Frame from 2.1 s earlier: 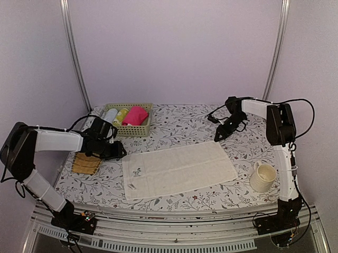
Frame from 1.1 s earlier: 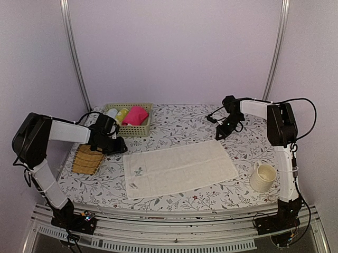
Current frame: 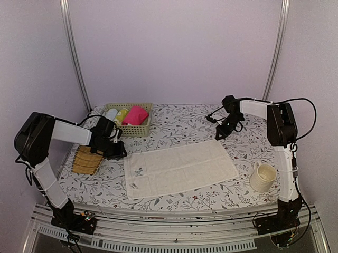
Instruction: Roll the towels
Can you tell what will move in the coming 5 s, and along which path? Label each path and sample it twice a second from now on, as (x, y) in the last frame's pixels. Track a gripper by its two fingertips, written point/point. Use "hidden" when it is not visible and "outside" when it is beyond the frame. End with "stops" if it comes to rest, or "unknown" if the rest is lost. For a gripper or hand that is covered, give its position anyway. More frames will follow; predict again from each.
cream towel: (177, 168) (177, 168) (176, 160) (175, 158) (176, 163) (178, 167) (180, 167) (181, 165) (182, 163) (183, 164) (184, 166)
robot's left gripper: (123, 155)/(127, 155) (124, 155)/(124, 155) (121, 137)/(121, 137) (119, 140)/(119, 140) (119, 151)/(119, 151) (121, 163)/(121, 163) (125, 171)/(125, 171) (125, 169)/(125, 169) (126, 149)/(126, 149) (127, 160)/(127, 160) (127, 165)/(129, 165)
robot's right gripper: (218, 139)/(218, 139) (218, 139)/(218, 139) (221, 125)/(221, 125) (224, 129)/(225, 129) (230, 144)/(230, 143) (233, 153)/(233, 153) (235, 155)/(235, 155) (235, 154)/(235, 154) (232, 134)/(233, 134) (234, 150)/(234, 149) (234, 154)/(234, 153)

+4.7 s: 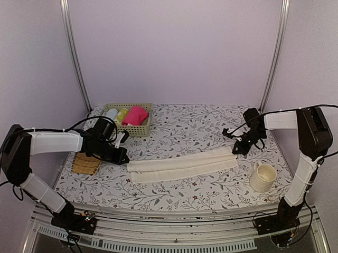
cream towel: (183, 166) (184, 166) (183, 168) (183, 167) (182, 164) (182, 161) (181, 161) (184, 161) (189, 159) (189, 159) (195, 156)
robot's left gripper: (128, 161)/(128, 161) (126, 170)/(131, 171) (126, 160)/(132, 161) (129, 166)/(134, 166) (126, 162)/(131, 163) (127, 161)/(132, 161) (136, 156)/(138, 156) (146, 168)/(146, 169) (151, 164)/(153, 165) (150, 163)/(152, 163) (149, 162)/(151, 162)
robot's right gripper: (234, 152)/(234, 152) (235, 158)/(236, 155) (232, 147)/(234, 143) (230, 147)/(232, 144) (231, 145)/(233, 143) (229, 131)/(232, 128) (224, 143)/(226, 142) (233, 150)/(234, 149) (233, 142)/(237, 140) (234, 146)/(238, 143) (242, 141)/(243, 140)

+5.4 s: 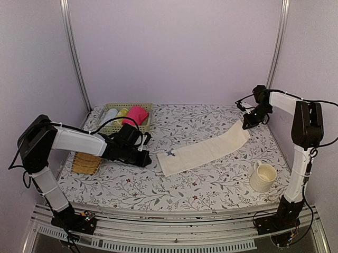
cream towel: (203, 151) (197, 154) (190, 157) (187, 159) (186, 159) (185, 159) (184, 159) (184, 158) (183, 160) (181, 164) (178, 170)
robot's left gripper: (149, 162)/(151, 162) (149, 162)/(151, 163) (149, 166)/(151, 167) (150, 168)/(152, 168) (153, 168)/(155, 168) (156, 167)/(158, 167) (155, 168)/(157, 168) (157, 154)/(158, 154) (168, 159)/(169, 159) (159, 160)/(160, 160) (156, 153)/(157, 153)
robot's right gripper: (244, 128)/(244, 128) (225, 133)/(225, 133) (200, 141)/(200, 141) (182, 152)/(182, 152) (175, 153)/(175, 153) (168, 156)/(169, 156) (166, 159)/(169, 160) (185, 119)/(191, 115) (195, 139)/(197, 138) (198, 154)/(199, 154) (191, 173)/(192, 172)

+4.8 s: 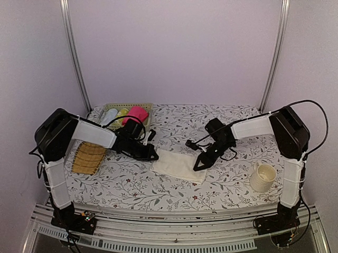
cream towel: (180, 166) (178, 171) (182, 169) (186, 167) (186, 167) (187, 162) (188, 158) stops
robot's left gripper: (157, 158)/(158, 158) (160, 154)/(161, 154) (160, 167)/(161, 167) (172, 150)/(173, 150) (178, 168)/(179, 168) (182, 183)/(183, 183) (184, 170)/(184, 171) (172, 149)/(177, 155) (157, 145)/(168, 153) (155, 153)/(164, 159) (157, 154)/(165, 162)
robot's right gripper: (194, 170)/(195, 169) (188, 160)/(189, 159) (192, 171)/(193, 170) (200, 169)/(201, 168) (189, 146)/(190, 146) (191, 151)/(192, 151) (191, 144)/(192, 144) (203, 137)/(205, 135) (200, 169)/(200, 166) (196, 176)/(196, 173) (197, 182)/(197, 176)

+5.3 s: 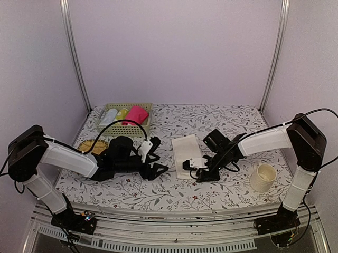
cream towel: (188, 157) (188, 157) (188, 157) (189, 159) (191, 162) (190, 163) stops
robot's left gripper: (160, 158)/(168, 169) (171, 170)/(175, 182) (178, 170)/(181, 183) (182, 170)/(185, 184) (186, 176)/(188, 188) (189, 179)/(190, 184) (188, 184)/(188, 184) (184, 182)/(184, 182) (184, 180)/(184, 180) stops
robot's right gripper: (198, 181)/(197, 176) (203, 178)/(202, 171) (202, 177)/(202, 175) (200, 174)/(200, 174) (203, 180)/(203, 180) (205, 180)/(205, 179) (205, 180)/(205, 179) (202, 178)/(202, 178) (208, 168)/(208, 164) (198, 179)/(198, 173) (195, 181)/(194, 175)

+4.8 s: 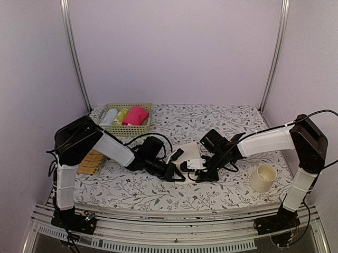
cream towel: (189, 164) (189, 164) (189, 163) (188, 166) (187, 167) (187, 168) (188, 170) (188, 170) (188, 170) stops
robot's left gripper: (183, 179)/(183, 179) (183, 179)/(183, 179) (178, 177)/(181, 177) (163, 180)/(167, 188) (180, 174)/(183, 184) (184, 184)/(184, 186) (187, 188)/(187, 189) (186, 184)/(186, 185) (185, 184)/(185, 184) (183, 183)/(184, 184) (175, 183)/(178, 192)
robot's right gripper: (197, 182)/(196, 176) (194, 184)/(193, 177) (192, 180)/(192, 178) (194, 184)/(194, 183) (193, 184)/(193, 183) (192, 184)/(192, 184) (199, 177)/(198, 174) (208, 178)/(208, 172) (198, 187)/(197, 180) (195, 186)/(194, 184) (196, 186)/(196, 185)

